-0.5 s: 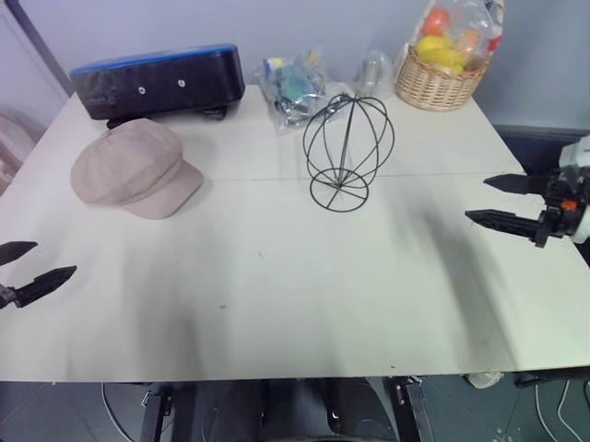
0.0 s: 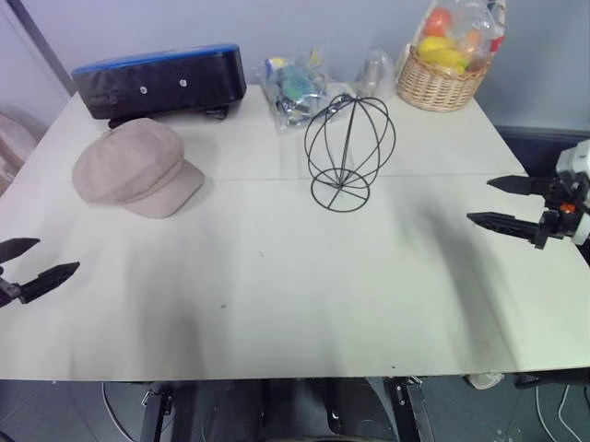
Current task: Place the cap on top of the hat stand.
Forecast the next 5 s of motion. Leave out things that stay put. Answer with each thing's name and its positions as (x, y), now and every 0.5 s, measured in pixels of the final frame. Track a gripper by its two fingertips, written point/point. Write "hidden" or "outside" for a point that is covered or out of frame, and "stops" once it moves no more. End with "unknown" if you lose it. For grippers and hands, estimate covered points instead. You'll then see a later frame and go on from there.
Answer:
beige cap: (136, 168) (136, 168) (136, 168) (136, 162) (137, 156) (242, 39) (370, 128) (363, 146) (359, 146) (349, 145) (327, 134)
black wire hat stand: (348, 152) (348, 152) (348, 152) (348, 152) (348, 152) (348, 152) (348, 152) (348, 152) (348, 152) (348, 152) (334, 140)
left gripper: (41, 240)/(80, 263) (103, 202)/(130, 229) (166, 163)/(181, 195) (160, 173)/(173, 191) (158, 172)/(166, 180) (226, 55)/(232, 66) (339, 140)/(332, 158) (340, 162)/(332, 190) (234, 175)/(253, 218) (223, 163)/(231, 203) (225, 157)/(234, 196)
right gripper: (486, 182)/(466, 215) (454, 176)/(439, 224) (421, 170)/(411, 232) (423, 147)/(411, 213) (423, 136)/(407, 203) (471, 144)/(442, 194) (509, 163)/(471, 202) (494, 187)/(454, 222) (424, 187)/(387, 229) (356, 180)/(344, 203) (353, 170)/(351, 184)

